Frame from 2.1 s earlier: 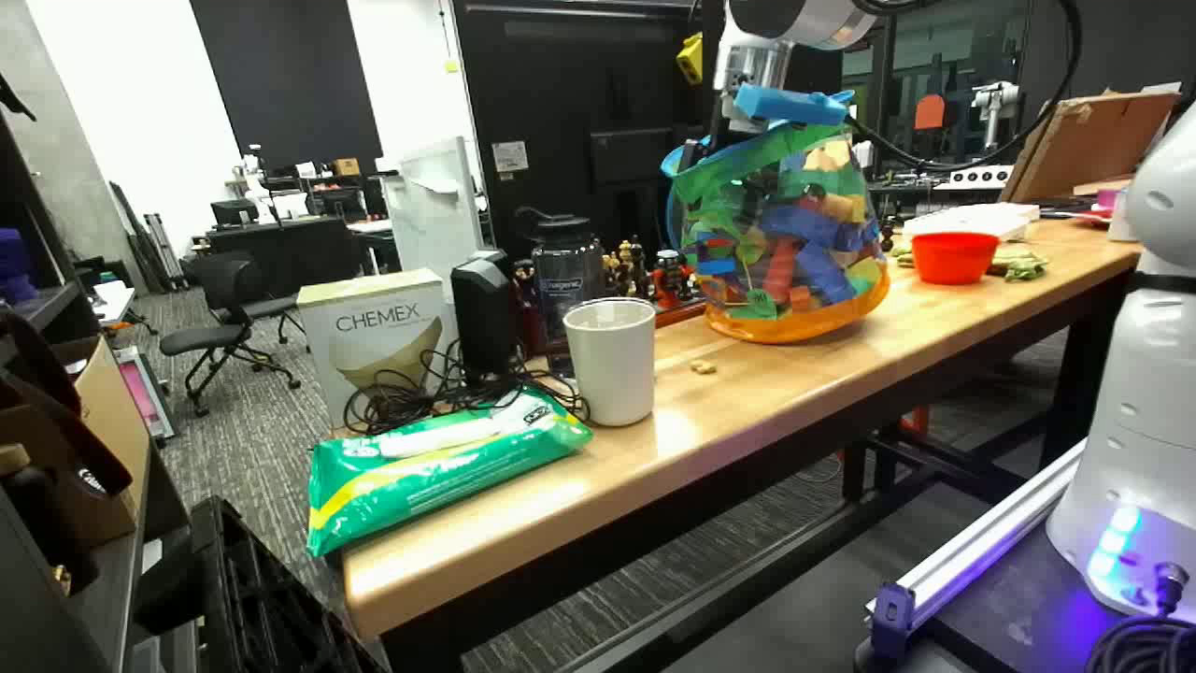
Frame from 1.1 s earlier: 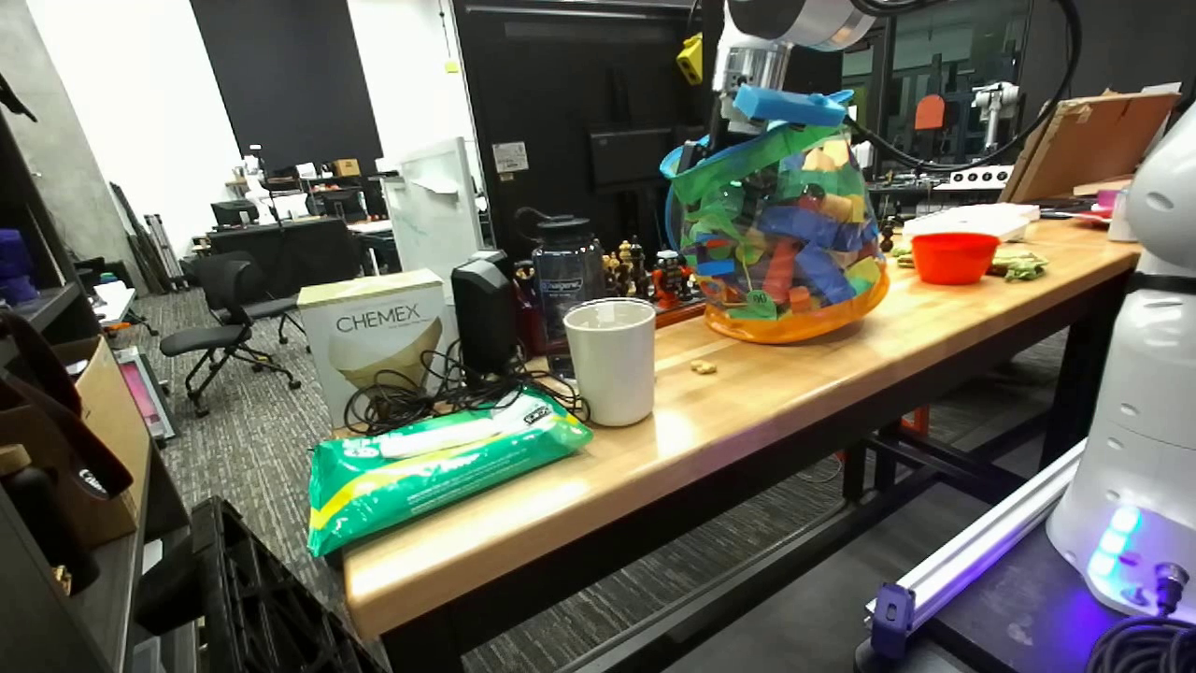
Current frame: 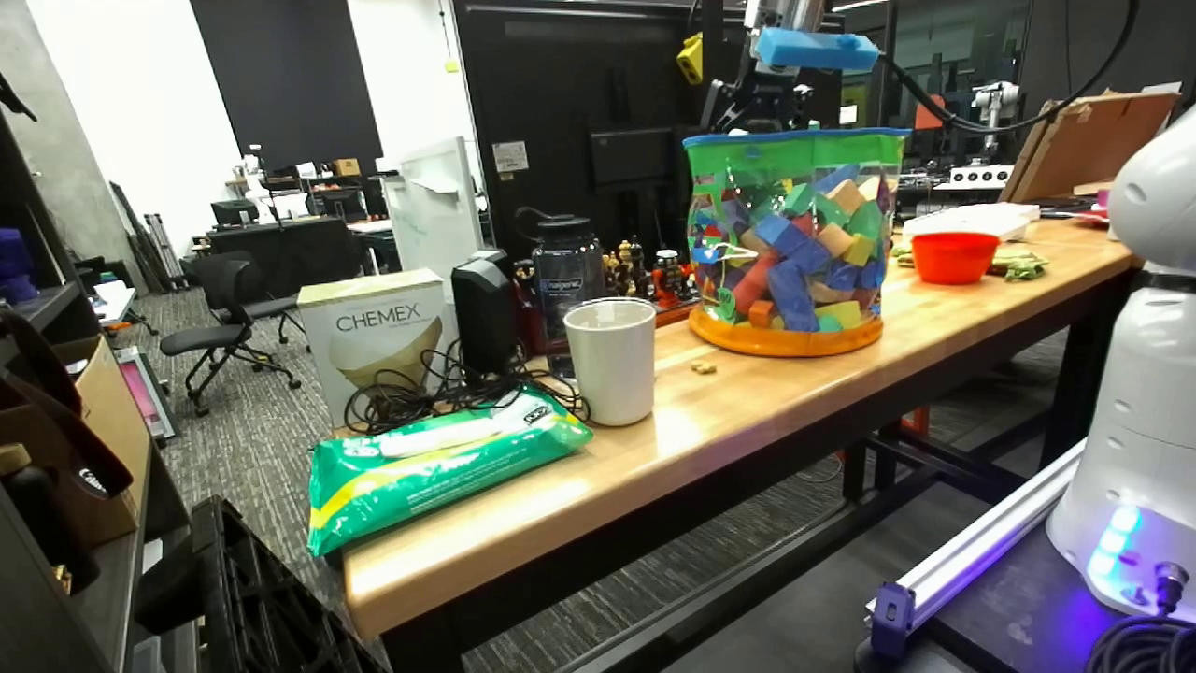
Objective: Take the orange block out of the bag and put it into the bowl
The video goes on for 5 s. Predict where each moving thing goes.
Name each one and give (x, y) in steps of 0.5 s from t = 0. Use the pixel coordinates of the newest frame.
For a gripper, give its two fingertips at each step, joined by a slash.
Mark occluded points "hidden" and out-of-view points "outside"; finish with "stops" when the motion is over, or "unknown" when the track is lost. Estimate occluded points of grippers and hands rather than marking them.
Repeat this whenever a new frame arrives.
orange block: hidden (721, 189) (721, 189) (721, 189) (721, 189) (721, 189) (721, 189) (724, 187) (727, 181) (755, 140) (787, 117)
robot gripper: (708, 140)/(790, 148) (724, 126)/(801, 134) (727, 127)/(800, 136) (721, 136)/(784, 147) (717, 150)/(769, 161) (715, 158)/(761, 169) (721, 165)/(754, 173) (730, 166)/(746, 172) (733, 161)/(746, 166) (759, 116)/(774, 122) (791, 92)/(809, 100)

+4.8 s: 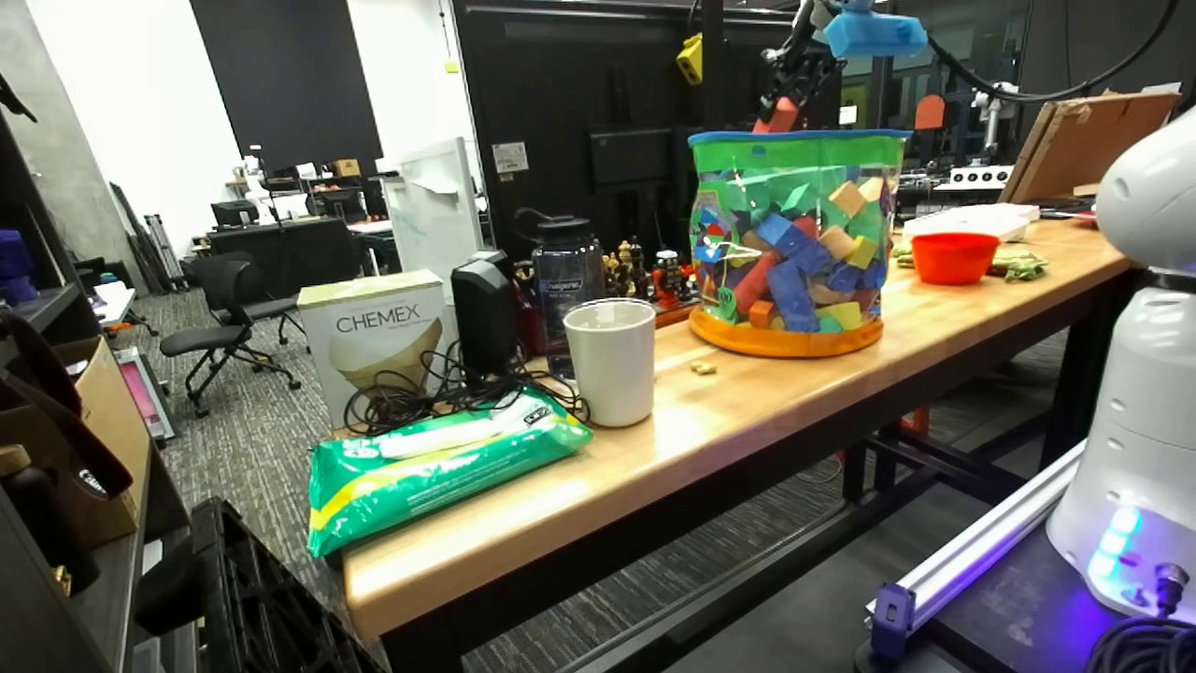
orange block: (774, 125) (807, 106) (861, 103) (895, 113) (926, 126) (934, 158) (942, 190) hidden hidden hidden hidden
robot gripper: (777, 101)/(794, 108) (813, 80)/(832, 89) (867, 77)/(888, 84) (900, 88)/(921, 95) (929, 102)/(950, 109) (934, 134)/(956, 141) (939, 167)/(963, 173) (925, 188)/(976, 195) (910, 190)/(981, 198) (904, 169)/(973, 179) (899, 148)/(964, 159)

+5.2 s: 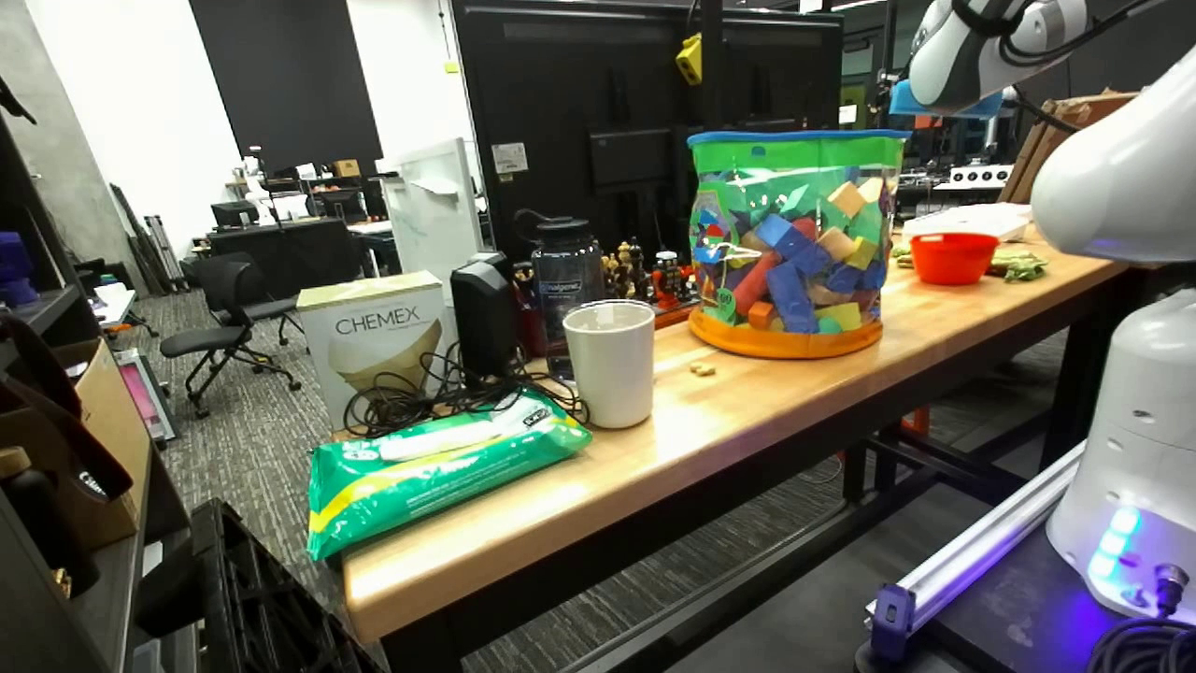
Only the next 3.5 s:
robot gripper: (897, 140)/(961, 151) (841, 115)/(898, 127) (785, 90)/(836, 102) (744, 79)/(791, 93) (734, 99)/(783, 112) (755, 106)/(814, 123) (762, 116)/(825, 132) (762, 118)/(826, 133)

